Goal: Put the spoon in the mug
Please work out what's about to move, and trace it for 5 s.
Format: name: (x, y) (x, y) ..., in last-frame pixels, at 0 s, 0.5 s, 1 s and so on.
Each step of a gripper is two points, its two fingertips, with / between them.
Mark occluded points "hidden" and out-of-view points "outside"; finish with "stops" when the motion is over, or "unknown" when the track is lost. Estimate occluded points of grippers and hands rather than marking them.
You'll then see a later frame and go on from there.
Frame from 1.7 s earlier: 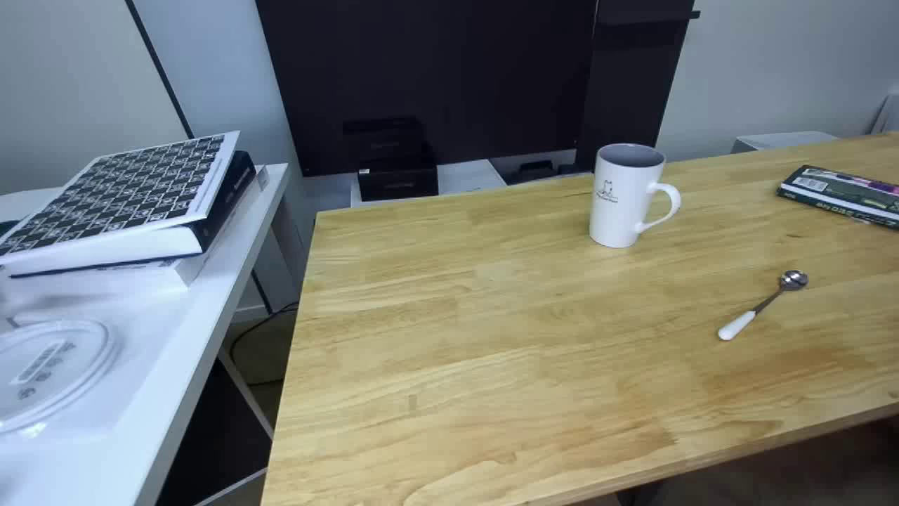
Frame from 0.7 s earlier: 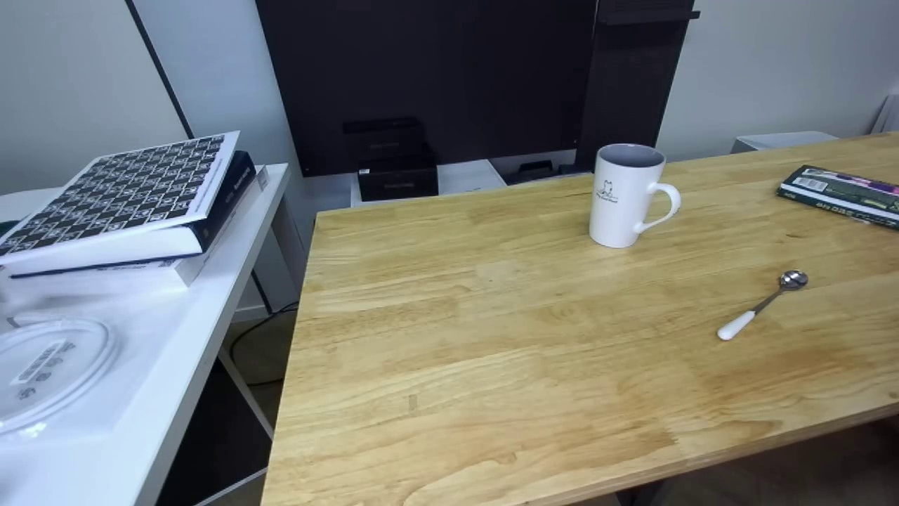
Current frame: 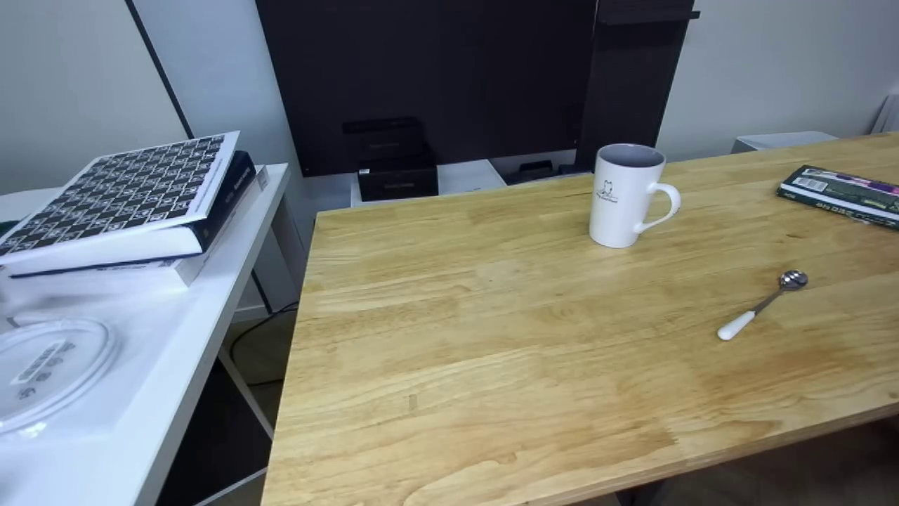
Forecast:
gripper: outside outside outside outside/(769, 58) (875, 142)/(740, 124) (875, 139)/(741, 121) (858, 154)/(736, 132) (829, 223)/(720, 194) (807, 273)/(706, 240) (787, 301)/(694, 265) (780, 328)/(688, 288)

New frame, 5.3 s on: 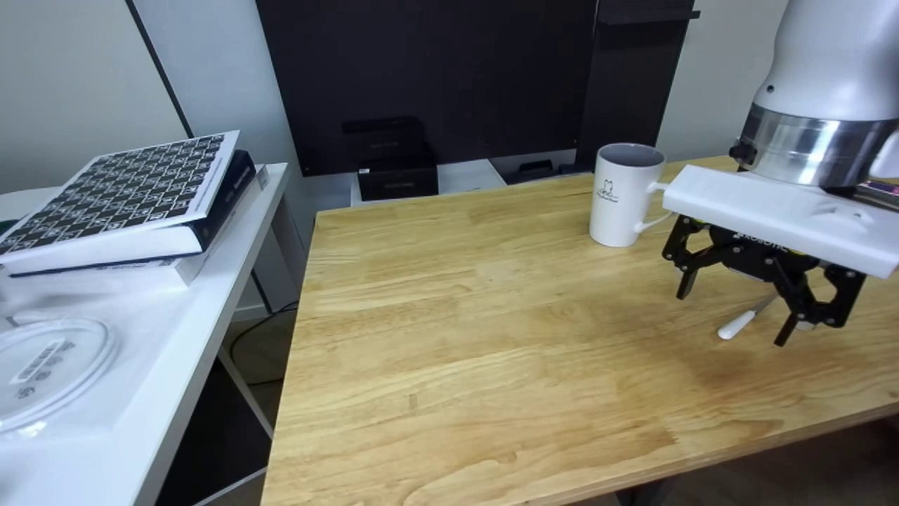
metal spoon with white handle: (763, 305) (762, 305) (751, 298) (746, 276) (741, 217) (741, 133) (722, 47) (680, 5) (635, 6) (626, 42) (611, 56)
gripper: (775, 338)/(685, 297) (758, 345)/(696, 315) (724, 330)/(708, 322) (727, 313)/(712, 307) (739, 252)/(723, 248) (740, 159)/(723, 157) (728, 60)/(709, 59) outside outside (621, 18)/(609, 14) (603, 23)/(592, 20)

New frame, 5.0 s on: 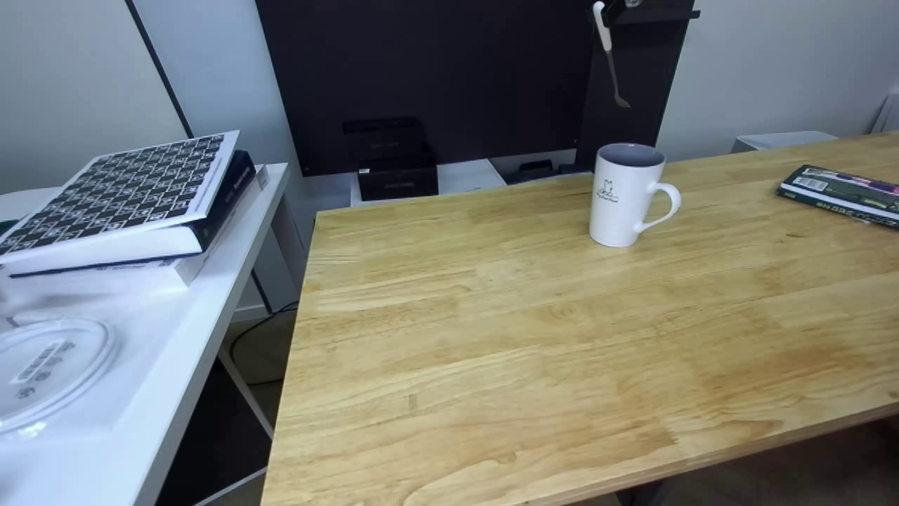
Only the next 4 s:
metal spoon with white handle: (611, 56) (607, 78) (604, 101) (604, 122) (611, 142) (635, 160) (634, 160) (619, 171) (620, 180)
gripper: (603, 23)/(592, 20) (590, 46)/(579, 43) (585, 68)/(575, 65) (593, 86)/(584, 84) (601, 108)/(592, 106) (611, 106)/(581, 99) (639, 59)/(555, 47) (734, 36)/(612, 36) (828, 18)/(710, 41)

